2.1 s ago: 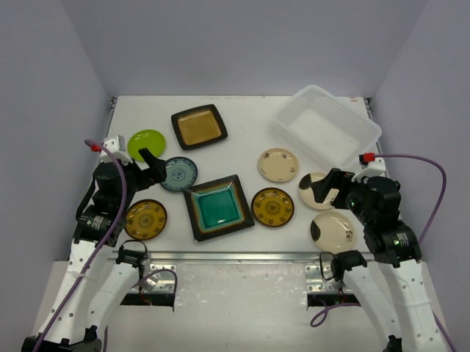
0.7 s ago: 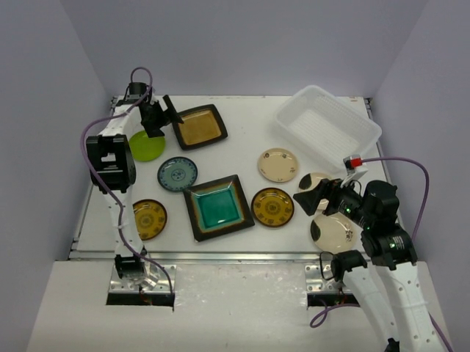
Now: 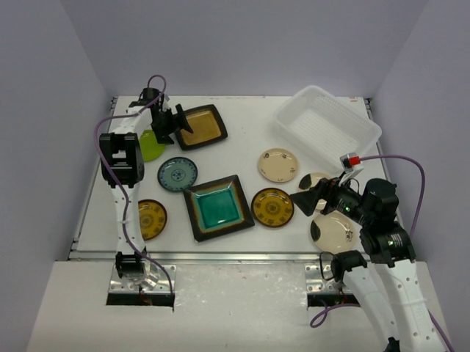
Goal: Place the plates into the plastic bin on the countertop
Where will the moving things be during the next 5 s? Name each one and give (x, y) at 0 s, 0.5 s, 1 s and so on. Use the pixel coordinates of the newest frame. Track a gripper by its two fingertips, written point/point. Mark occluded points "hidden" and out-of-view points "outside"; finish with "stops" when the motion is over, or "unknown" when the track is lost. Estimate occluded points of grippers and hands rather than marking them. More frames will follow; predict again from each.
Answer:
teal square plate: (219, 208) (219, 208) (219, 208) (219, 208) (220, 208) (221, 208) (220, 208) (233, 195) (239, 188) (254, 173) (295, 139)
robot's left gripper: (175, 140)/(192, 132) (173, 134)/(195, 125) (173, 209)/(194, 199) (182, 221)/(202, 212) (196, 214)/(199, 213) (197, 207)/(197, 207) (197, 206)/(197, 206) (205, 194)/(206, 194) (209, 192)/(209, 192) (184, 156)/(198, 149) (160, 169)/(183, 163)
robot's right gripper: (291, 195)/(309, 189) (289, 195)/(306, 189) (288, 197)/(304, 191) (287, 197)/(304, 192) (288, 197)/(305, 192) (284, 199)/(300, 195) (272, 203)/(282, 202) (263, 201)/(270, 202) (263, 192)/(263, 192) (275, 180)/(275, 180) (322, 141)/(322, 141)

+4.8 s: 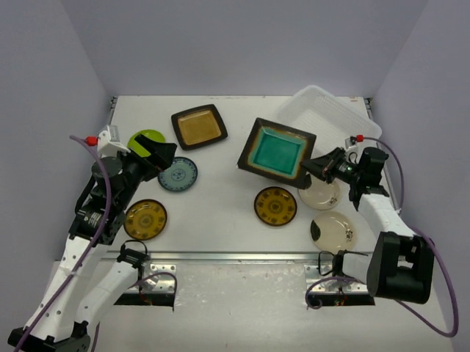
teal square plate: (277, 153) (315, 124) (319, 121) (323, 123) (324, 132) (322, 138) (323, 139) stops
robot's left gripper: (156, 156)/(177, 146) (166, 178)/(189, 176) (171, 177)/(193, 177) (173, 178)/(195, 179) (174, 178)/(195, 179) (174, 178)/(196, 179) (172, 179)/(194, 177) (171, 160)/(194, 151) (167, 128)/(187, 119) (174, 140)/(192, 133) (180, 137)/(184, 135)
robot's right gripper: (301, 163)/(301, 163) (331, 136)/(331, 136) (337, 132)/(337, 132) (340, 136)/(340, 136) (340, 139)/(340, 139) (338, 141)/(338, 143) (334, 129)/(344, 149) (295, 126)/(313, 137) (285, 185)/(295, 177) (287, 199)/(296, 187) (286, 201)/(291, 188)

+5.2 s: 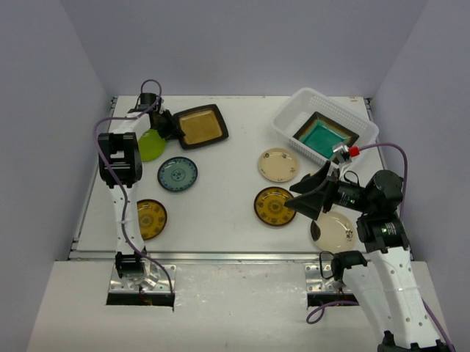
amber square plate with black rim: (201, 127) (211, 121) (231, 105) (273, 102) (301, 117) (317, 126) (319, 129) (318, 132) (319, 137) (321, 139) (322, 139)
robot's left gripper: (182, 136)/(183, 135) (192, 132)/(192, 132) (190, 106)/(190, 106) (253, 95)/(253, 95) (285, 115)/(285, 115) (297, 112)/(297, 112) (303, 117)/(303, 117) (297, 117)/(310, 115) (297, 63)/(315, 64) (192, 148)/(216, 141) (176, 190)/(201, 187)
robot's right gripper: (286, 201)/(290, 188) (286, 202)/(290, 188) (285, 198)/(292, 186) (296, 187)/(309, 177) (300, 190)/(316, 182) (302, 197)/(318, 187) (303, 203)/(319, 192) (301, 202)/(318, 193) (303, 193)/(322, 188) (290, 185)/(308, 190) (283, 208)/(302, 207)

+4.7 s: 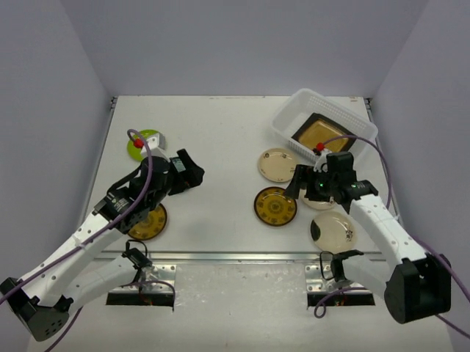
yellow patterned round plate: (275, 206) (275, 206) (274, 207) (270, 200) (297, 172) (330, 139) (329, 137) (326, 139) stops
cream plate with dark patch: (333, 232) (333, 232) (333, 232) (333, 232) (333, 232) (333, 232) (333, 232) (333, 232) (333, 232) (334, 232) (320, 232)
robot's left gripper: (177, 177)/(202, 171) (182, 195)/(206, 195) (190, 203)/(212, 204) (185, 184)/(208, 190) (182, 184)/(205, 190) (183, 185)/(206, 191) (182, 185)/(205, 191) (188, 186)/(210, 189) (259, 216)/(279, 220) (309, 226)/(319, 226) (317, 230)/(317, 230)
robot's right gripper: (285, 193)/(305, 195) (287, 214)/(301, 213) (291, 211)/(293, 212) (286, 206)/(286, 206) (303, 178)/(303, 178) (345, 151)/(345, 151) (347, 138)/(347, 141) (347, 123)/(354, 143) (326, 166)/(344, 177) (318, 181)/(335, 191) (317, 181)/(335, 189)

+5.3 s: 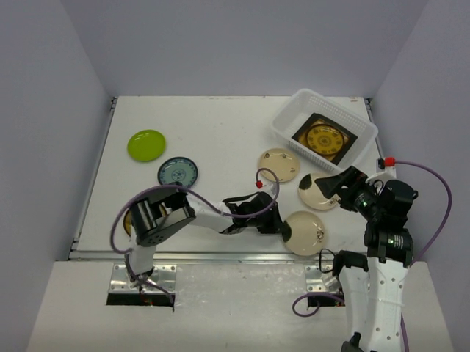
cream plate with dark patch: (303, 233) (244, 175) (248, 189) (278, 173) (325, 145) (328, 140) (324, 137) stops
beige plate with small motifs: (278, 165) (278, 165) (278, 165) (278, 165) (278, 165) (278, 165) (278, 165) (278, 165) (279, 165) (275, 173) (269, 192)
robot's left gripper: (286, 228)/(286, 228) (224, 181)/(224, 181) (227, 192)/(227, 192) (209, 186)/(231, 184) (182, 186)/(206, 185) (185, 197)/(209, 197) (213, 194)/(234, 190) (251, 169)/(265, 167) (260, 163)/(262, 163) (238, 180)/(238, 180) (247, 196)/(247, 196)
robot's right gripper: (318, 180)/(335, 189) (282, 188)/(293, 190) (265, 187)/(272, 188) (285, 172)/(285, 172) (338, 153)/(338, 153) (337, 130)/(342, 152) (324, 143)/(336, 163) (302, 188)/(317, 195) (300, 197)/(316, 201) (296, 197)/(309, 201) (277, 203)/(280, 204)

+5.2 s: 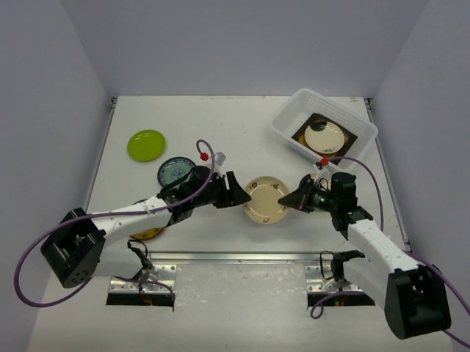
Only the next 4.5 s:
beige plate with small motifs: (267, 199) (306, 158) (328, 138) stops
cream plate with dark patch: (319, 191) (319, 191) (319, 191) (319, 191) (319, 191) (320, 190) (294, 199) (255, 205) (251, 199) (307, 147)
robot's left gripper: (239, 197)/(250, 197) (195, 183)/(217, 182) (194, 206)/(217, 206) (211, 208)/(232, 207) (271, 192)/(291, 191) (300, 184)/(306, 183) (285, 191)/(285, 191) (232, 199)/(232, 199) (228, 198)/(231, 197) (179, 179)/(203, 176)
robot's right gripper: (279, 201)/(279, 201) (336, 152)/(336, 152) (337, 135)/(338, 144) (334, 126)/(342, 147) (318, 161)/(335, 172) (313, 180)/(330, 189) (312, 181)/(329, 191) (279, 195)/(293, 199) (266, 201)/(266, 201) (327, 154)/(327, 154)

